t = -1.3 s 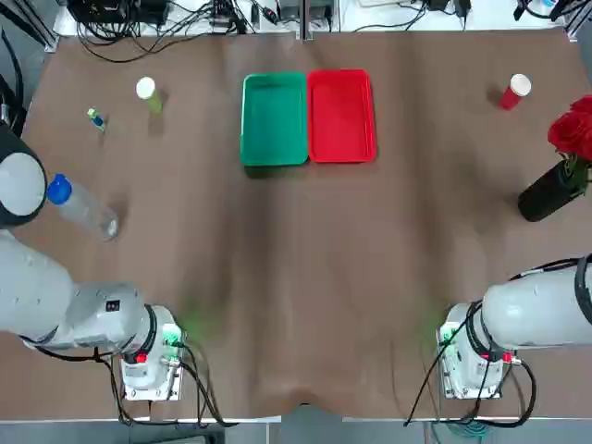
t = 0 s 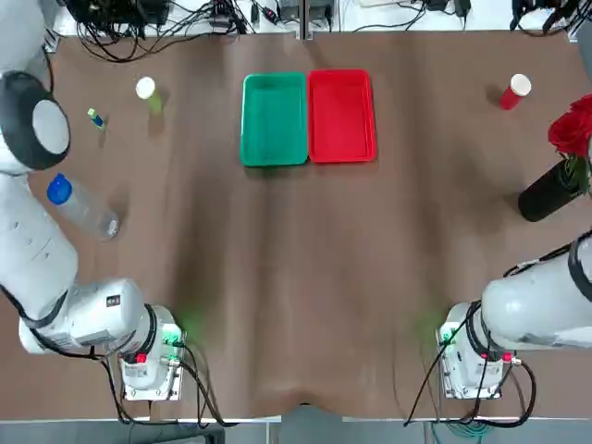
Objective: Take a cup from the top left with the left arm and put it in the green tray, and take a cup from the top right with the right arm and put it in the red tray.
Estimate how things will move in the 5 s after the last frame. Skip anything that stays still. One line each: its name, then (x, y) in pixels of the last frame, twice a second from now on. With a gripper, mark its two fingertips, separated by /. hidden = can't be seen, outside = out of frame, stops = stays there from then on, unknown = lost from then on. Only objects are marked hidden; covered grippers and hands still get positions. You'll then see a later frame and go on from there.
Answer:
light green cup: (149, 94) (149, 94) (149, 94) (149, 94) (146, 91) (153, 71) (207, 76) (252, 96) (264, 112) stops
red cup: (515, 92) (515, 92) (515, 92) (515, 92) (516, 92) (515, 91) (503, 85) (468, 60) (414, 63) (368, 84) (354, 105)
left gripper: outside (137, 68)/(160, 64) (139, 81)/(160, 77) (143, 91)/(159, 87) (143, 87)/(155, 85) (147, 63)/(160, 61) (201, 65)/(216, 64) (246, 87)/(261, 87) (256, 105)/(271, 105) (257, 105)/(276, 102) (231, 56)/(257, 49)
right gripper: (512, 29)/(544, 31) (510, 59)/(538, 61) (501, 74)/(526, 75) (497, 80)/(521, 81) (498, 87)/(516, 85) (505, 89)/(517, 85) (496, 81)/(509, 77) (463, 48)/(480, 48) (408, 45)/(427, 44) (363, 68)/(381, 68) (349, 91)/(365, 92)

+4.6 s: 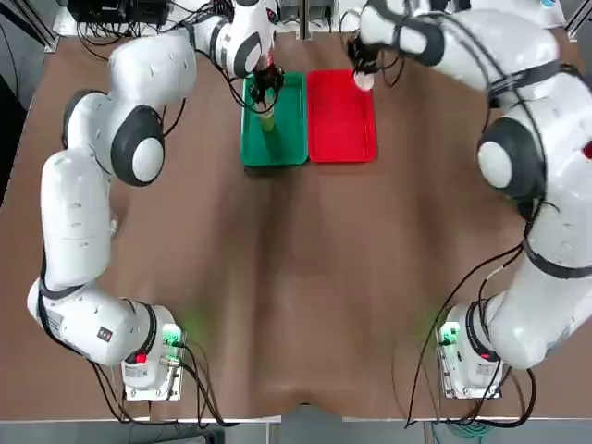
red cup: (360, 89) (354, 105) (355, 109) (353, 111) (351, 111) stops
left gripper: (257, 104)/(278, 100) (231, 56)/(257, 49) outside outside outside outside outside outside outside outside outside
right gripper: (354, 74)/(372, 74) (349, 91)/(365, 92) (349, 94)/(365, 95) (348, 97)/(365, 98) (344, 95)/(363, 100) (345, 76)/(367, 87) outside outside outside (504, 4)/(537, 7) (515, 6)/(550, 10)

